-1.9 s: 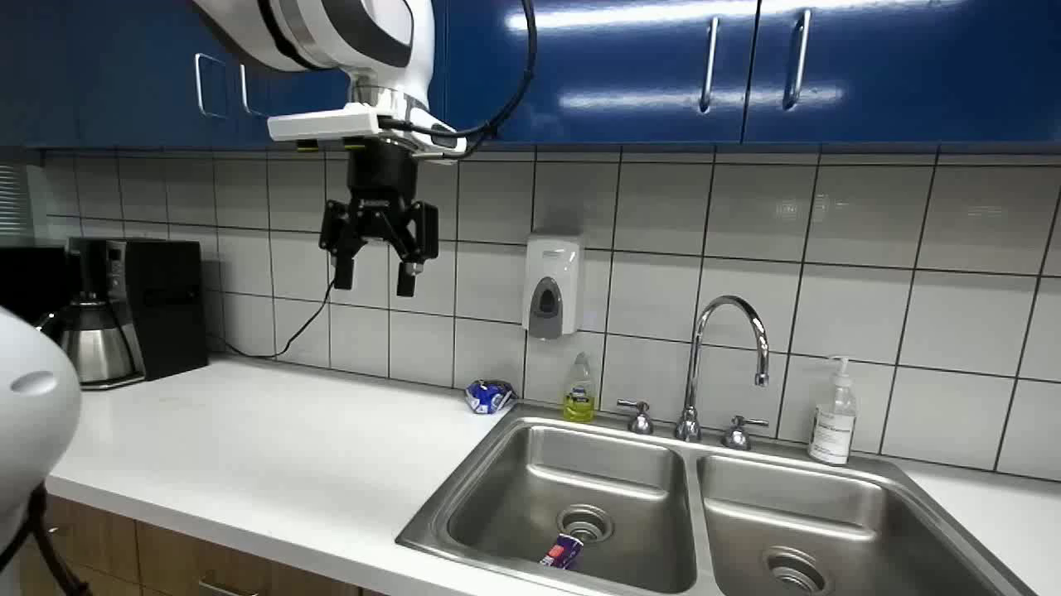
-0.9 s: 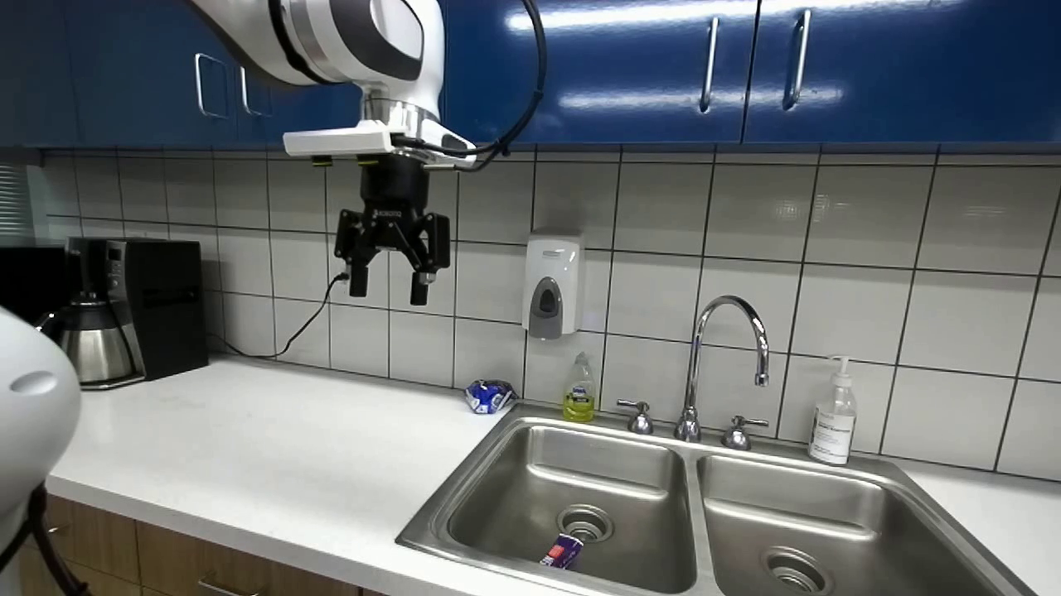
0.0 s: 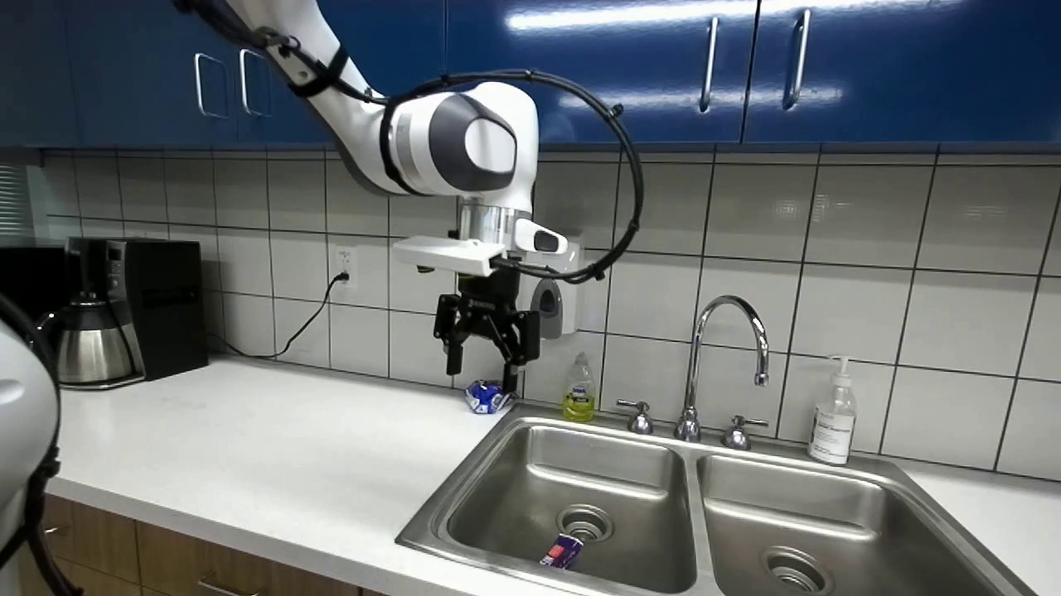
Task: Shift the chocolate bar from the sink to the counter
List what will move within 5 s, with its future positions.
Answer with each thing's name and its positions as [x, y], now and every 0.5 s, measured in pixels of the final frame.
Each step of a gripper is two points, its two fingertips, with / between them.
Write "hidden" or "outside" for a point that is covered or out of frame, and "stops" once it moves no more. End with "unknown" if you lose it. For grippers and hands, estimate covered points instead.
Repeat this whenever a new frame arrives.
gripper: [509, 391]/[456, 376] [550, 446]/[498, 430] [575, 484]/[524, 470] [582, 511]/[533, 498] [578, 541]/[529, 528] [574, 565]/[526, 551] stops

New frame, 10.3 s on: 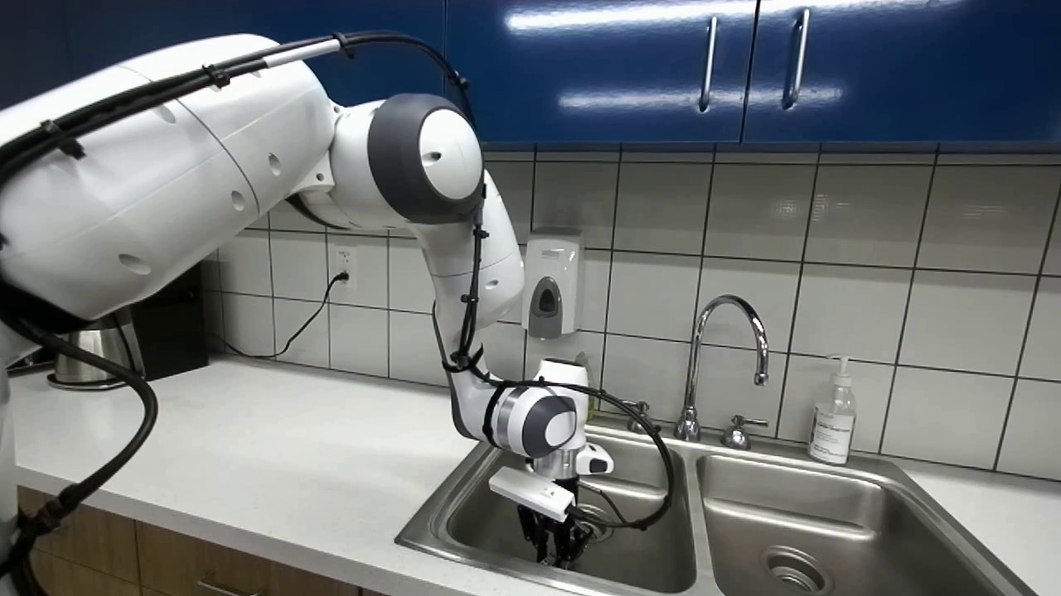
purple chocolate bar: [554, 558] [552, 548] [545, 527] [538, 502] [521, 480] [490, 468] [438, 465] [386, 462] [359, 469] [351, 478] [351, 482]
gripper: [560, 577]/[543, 570] [563, 565]/[546, 558] [563, 535]/[546, 529] [552, 506]/[535, 501] [540, 481]/[522, 477] [512, 465]/[493, 464] [457, 458]/[438, 460] [402, 461]/[382, 465] [372, 469]/[351, 473] [366, 480]/[345, 485] [366, 483]/[343, 488]

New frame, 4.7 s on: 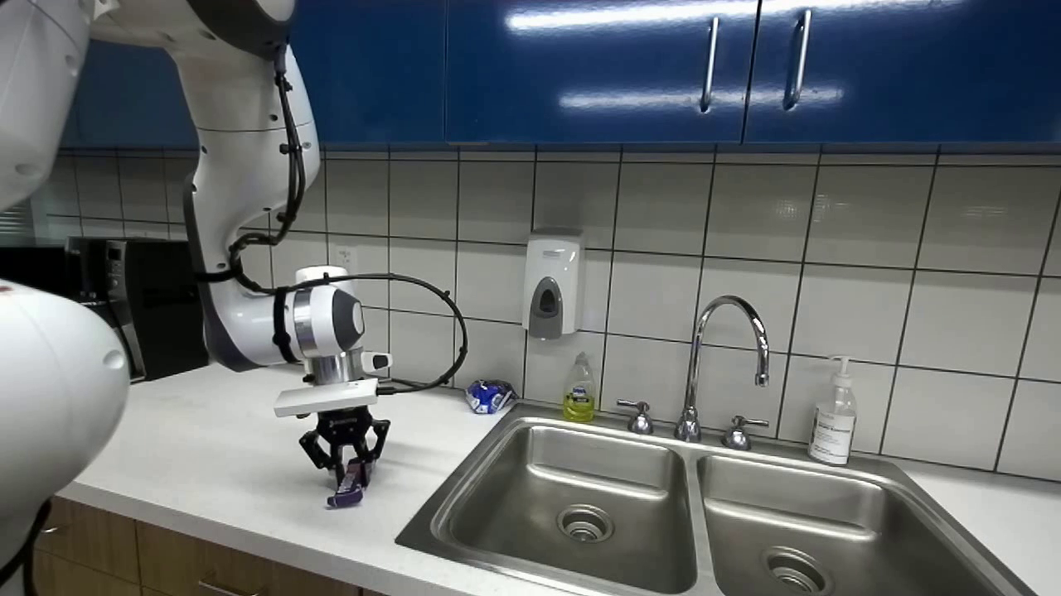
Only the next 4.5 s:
gripper: [366, 483]/[345, 487] [372, 481]/[338, 488] [381, 473]/[327, 484] [381, 464]/[326, 474] [380, 454]/[325, 464] [380, 451]/[328, 452] [380, 455]/[331, 448] [359, 468]/[311, 457] [342, 475]/[290, 464] [339, 474]/[282, 470]

